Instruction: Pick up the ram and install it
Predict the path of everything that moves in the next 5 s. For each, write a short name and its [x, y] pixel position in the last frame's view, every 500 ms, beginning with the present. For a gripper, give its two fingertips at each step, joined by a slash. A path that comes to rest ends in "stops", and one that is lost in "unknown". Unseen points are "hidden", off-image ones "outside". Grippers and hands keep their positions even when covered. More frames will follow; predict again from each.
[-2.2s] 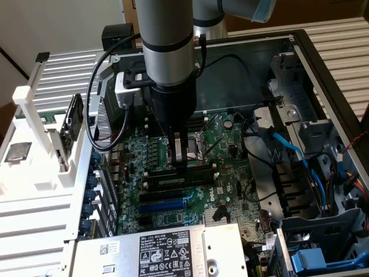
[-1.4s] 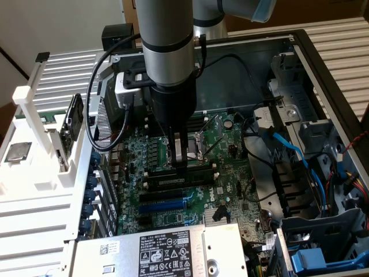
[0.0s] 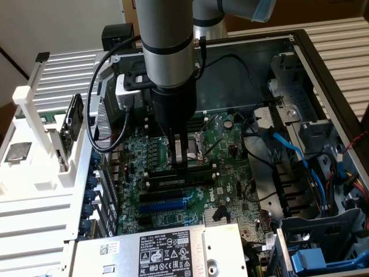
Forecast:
black two-finger gripper: [182, 175]/[182, 172] [182, 173]/[181, 171] [181, 172]/[181, 169] [181, 169]/[180, 166] [181, 166]/[180, 163] [180, 163]/[180, 160] [179, 163]/[180, 161] stops

